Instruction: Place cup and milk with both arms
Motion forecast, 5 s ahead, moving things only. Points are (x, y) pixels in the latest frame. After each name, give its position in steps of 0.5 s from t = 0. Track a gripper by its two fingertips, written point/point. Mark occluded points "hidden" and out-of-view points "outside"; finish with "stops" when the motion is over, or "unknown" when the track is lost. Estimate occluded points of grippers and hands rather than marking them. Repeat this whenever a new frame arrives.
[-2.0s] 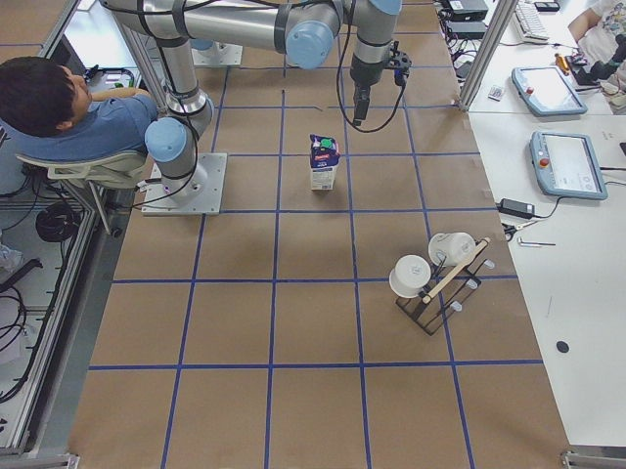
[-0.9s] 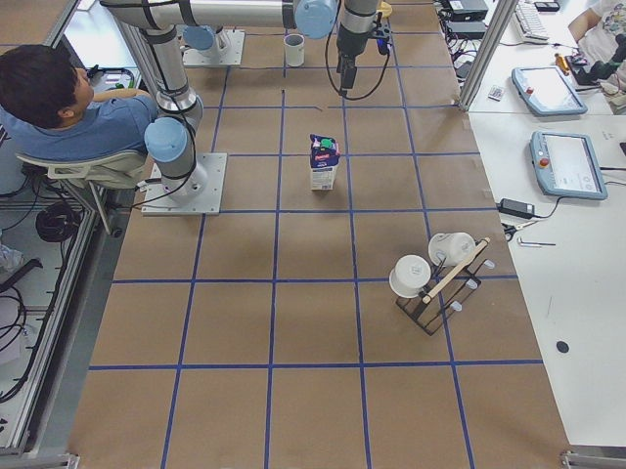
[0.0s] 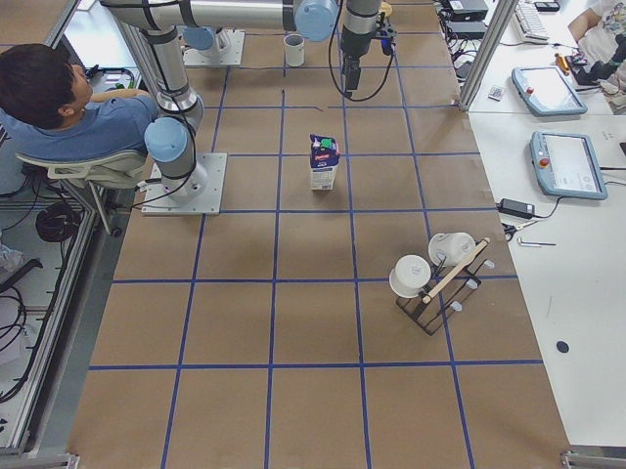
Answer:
left gripper: outside outside outside outside outside outside outside outside (297, 25)/(296, 20) (293, 35)/(293, 30) (289, 44)/(290, 39)
right gripper: (348, 98)/(349, 90) (348, 98)/(349, 90) (348, 99)/(349, 91) (348, 105)/(348, 97) (342, 125)/(343, 116) (337, 139)/(337, 130) (333, 146)/(332, 137) (332, 150)/(331, 140) (332, 151)/(331, 142) (335, 148)/(334, 140) (337, 145)/(336, 138)

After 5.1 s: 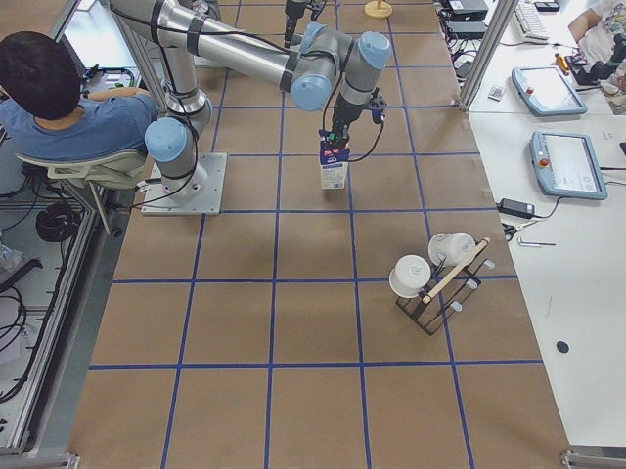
blue and white milk carton: (334, 160) (338, 156) (341, 153) (342, 152) (346, 149) (345, 149) (344, 149) (344, 148) (344, 147) (346, 134) (349, 117)
white cup: (294, 50) hidden hidden hidden hidden hidden (343, 95) stops
left gripper: (288, 47)/(289, 42) (288, 43)/(289, 39) (290, 40)/(291, 35) (298, 38)/(299, 33) (315, 43)/(316, 38) (329, 64)/(330, 60) (343, 86)/(343, 81) stops
right gripper: (337, 144)/(336, 138) (341, 139)/(340, 133) (343, 136)/(342, 130) (344, 135)/(343, 129) (348, 132)/(347, 126) (347, 132)/(346, 126) (346, 132)/(345, 126) (346, 131)/(345, 125) (346, 130)/(345, 124) (348, 117)/(347, 112) (351, 100)/(350, 94)

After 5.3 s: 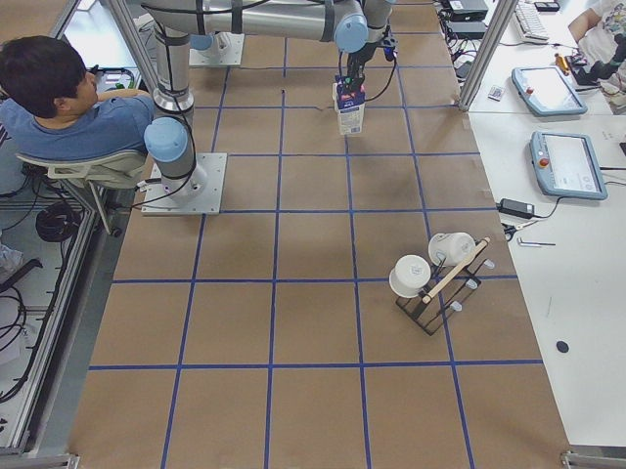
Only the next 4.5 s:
left gripper: (341, 90)/(341, 85) (341, 90)/(341, 85) (342, 88)/(342, 84) (343, 82)/(343, 77) (345, 70)/(345, 65) (347, 59)/(347, 54) outside outside outside outside
right gripper: (352, 90)/(351, 84) (353, 89)/(352, 83) (354, 89)/(353, 84) (356, 91)/(355, 85) (355, 90)/(354, 84) (355, 89)/(354, 83) (357, 93)/(355, 84) (364, 88)/(363, 79) (358, 90)/(357, 81) (353, 92)/(352, 83)

